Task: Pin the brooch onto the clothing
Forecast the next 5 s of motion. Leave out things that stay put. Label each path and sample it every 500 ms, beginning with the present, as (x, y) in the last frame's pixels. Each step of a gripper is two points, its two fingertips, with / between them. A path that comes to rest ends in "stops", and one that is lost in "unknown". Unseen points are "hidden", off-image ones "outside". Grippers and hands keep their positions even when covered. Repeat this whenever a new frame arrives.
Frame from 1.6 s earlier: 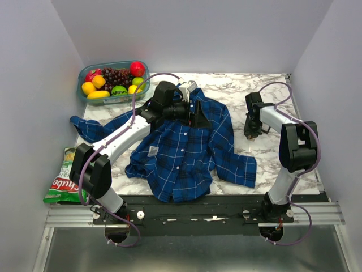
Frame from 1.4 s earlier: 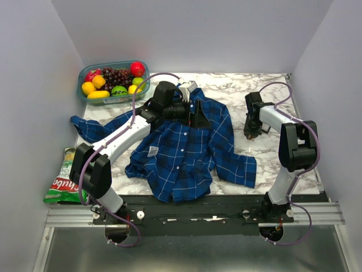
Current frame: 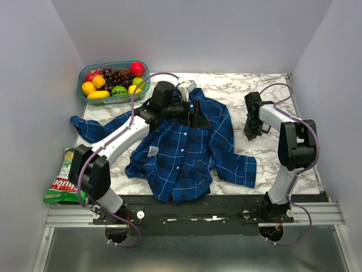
gold leaf brooch: (252, 138) (252, 138) (252, 138) (253, 137) (251, 140) (243, 142) hidden hidden (236, 146) stops
robot's left gripper: (199, 120)/(211, 123) (199, 119)/(210, 123) (199, 119)/(210, 123) (199, 119)/(210, 123) (199, 119)/(210, 123) (199, 119)/(210, 123) (199, 120)/(210, 123) (199, 120)/(210, 123) (201, 124)/(212, 128) (206, 136)/(219, 142) (202, 144)/(215, 148)
robot's right gripper: (250, 139)/(250, 139) (251, 135)/(251, 135) (245, 134)/(260, 143) (249, 133)/(257, 138) (252, 139)/(254, 140) (238, 143)/(239, 143) (233, 144)/(233, 144) (235, 140)/(235, 140) (213, 154)/(213, 154) (229, 141)/(242, 148) (233, 144)/(246, 150)

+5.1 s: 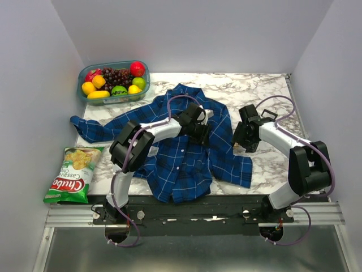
gold leaf brooch: (236, 146) (236, 146) (235, 147) (234, 146) hidden hidden (238, 125) (235, 124) (221, 131) (214, 134) (213, 135)
blue plaid shirt: (177, 144) (172, 141) (169, 140) (169, 140) (169, 140) (172, 141) (182, 145) (186, 146) stops
robot's left gripper: (205, 145)/(209, 146) (198, 141)/(198, 141) (196, 141)/(196, 141) (195, 140)/(195, 140) (195, 140)/(195, 140) (200, 142)/(200, 142) (223, 144)/(223, 144) (195, 122)/(206, 121) (200, 130)/(206, 130) (208, 135)/(211, 135) (210, 136)/(212, 136)
robot's right gripper: (233, 145)/(246, 151) (231, 146)/(244, 152) (229, 146)/(241, 150) (232, 146)/(236, 147) (235, 147)/(235, 147) (234, 136)/(234, 136) (237, 130)/(237, 130) (235, 130)/(235, 130) (219, 138)/(219, 138) (214, 141)/(214, 141) (212, 142)/(212, 142)

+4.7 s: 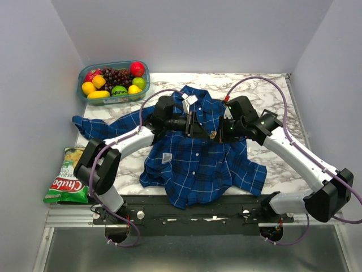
gold leaf brooch: (213, 134) (212, 135) hidden (213, 144) (213, 144) (213, 143) (213, 145) (215, 151) (214, 154) (214, 156) (215, 157)
robot's left gripper: (209, 137)/(211, 137) (211, 137)/(211, 137) (211, 137)/(211, 137) (210, 142)/(210, 142) (212, 142)/(212, 142) (212, 142)/(212, 142) (212, 143)/(212, 143) (211, 148)/(211, 148) (211, 153)/(211, 153) stops
robot's right gripper: (213, 141)/(213, 141) (211, 142)/(211, 142) (211, 142)/(212, 142) (209, 136)/(222, 136) (208, 143)/(218, 143) (211, 144)/(215, 143) (210, 145)/(216, 144) (213, 142)/(223, 140) (215, 149)/(220, 147) (213, 153)/(217, 152) (213, 152)/(215, 152)

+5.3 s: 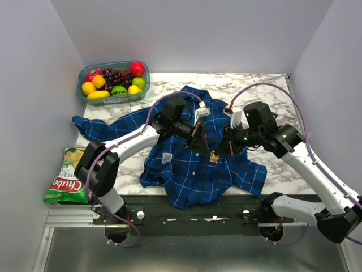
gold leaf brooch: (214, 158) (211, 144) (206, 124) (201, 112) (197, 113) (195, 113) (194, 113) (194, 115) (196, 118) (196, 120) (192, 144)
robot's left gripper: (212, 155)/(212, 155) (203, 135)/(206, 141) (195, 122)/(199, 126) (197, 119)/(198, 120) (197, 120)/(197, 120) (196, 119)/(195, 119) (194, 117)/(194, 118) (193, 117)/(193, 117) (193, 120)/(193, 120) (193, 122)/(193, 122) (192, 118)/(192, 118)
robot's right gripper: (214, 152)/(214, 152) (213, 152)/(213, 152) (209, 121)/(209, 121) (204, 111)/(204, 111) (200, 111)/(200, 111) (200, 111)/(200, 111) (198, 112)/(198, 112) (198, 114)/(198, 114) (200, 120)/(200, 120) (199, 122)/(199, 122) (198, 125)/(198, 125)

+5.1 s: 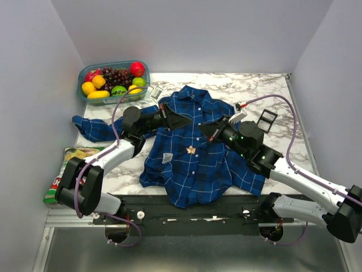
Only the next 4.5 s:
robot's left gripper: (192, 118)/(192, 118) (180, 112)/(190, 113) (178, 121)/(189, 121) (179, 120)/(189, 120) (179, 121)/(189, 120) (179, 121)/(189, 120) (184, 127)/(195, 127) (177, 155)/(188, 149) (186, 156)/(193, 151) (188, 158)/(194, 153)
robot's right gripper: (198, 125)/(198, 125) (195, 139)/(201, 140) (190, 142)/(197, 143) (195, 143)/(203, 144) (195, 143)/(201, 144) (196, 145)/(197, 145) stops

